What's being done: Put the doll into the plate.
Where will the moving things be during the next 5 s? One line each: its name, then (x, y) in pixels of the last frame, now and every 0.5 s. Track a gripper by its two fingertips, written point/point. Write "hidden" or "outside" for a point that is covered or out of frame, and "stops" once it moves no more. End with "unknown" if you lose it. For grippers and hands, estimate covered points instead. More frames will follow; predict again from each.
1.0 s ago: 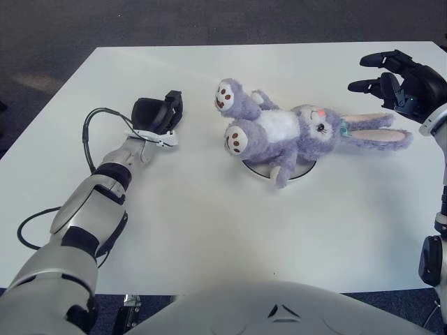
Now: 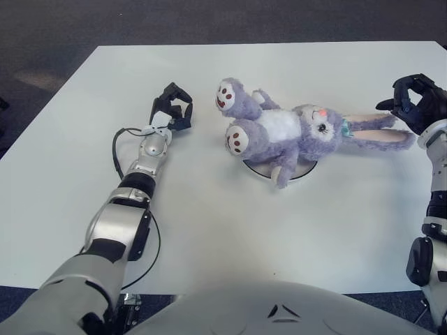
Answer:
purple plush rabbit doll: (297, 131) (295, 131) (294, 131) (290, 131) (285, 132) (280, 132) (273, 134) (265, 135) (259, 136) (256, 136) (253, 137)
white plate with dark rim: (279, 151) (278, 151) (277, 151) (275, 152) (271, 153) (268, 153) (262, 154) (255, 156) (250, 156) (249, 157) (246, 158)
left gripper: (191, 105)/(191, 100) (190, 103)/(190, 98) (188, 101)/(188, 96) (188, 100)/(189, 95) (189, 99)/(190, 95) (190, 99)/(191, 94) (192, 100)/(193, 95) (194, 101)/(195, 96) (197, 102)/(198, 97) (200, 104)/(203, 98) (200, 105)/(203, 99)
right gripper: (396, 87)/(393, 84) (385, 96)/(383, 92) (374, 104)/(373, 100) (365, 109)/(364, 104) (359, 111)/(356, 106) (352, 114)/(349, 108) (345, 117)/(342, 111) (337, 119)/(337, 115) (331, 120)/(331, 116) (329, 118)/(330, 115) (327, 117)/(328, 113)

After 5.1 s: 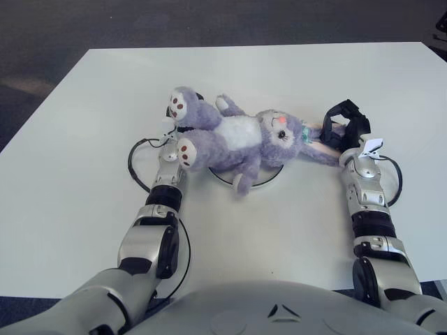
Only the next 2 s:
left gripper: (200, 105)/(203, 99) (191, 105)/(193, 99) (188, 103)/(189, 96) (191, 103)/(193, 97) (192, 104)/(194, 99)
right gripper: (327, 117)/(328, 113) (334, 110)/(332, 107) (329, 112)/(327, 109) (330, 112)/(326, 109) (334, 112)/(330, 108)

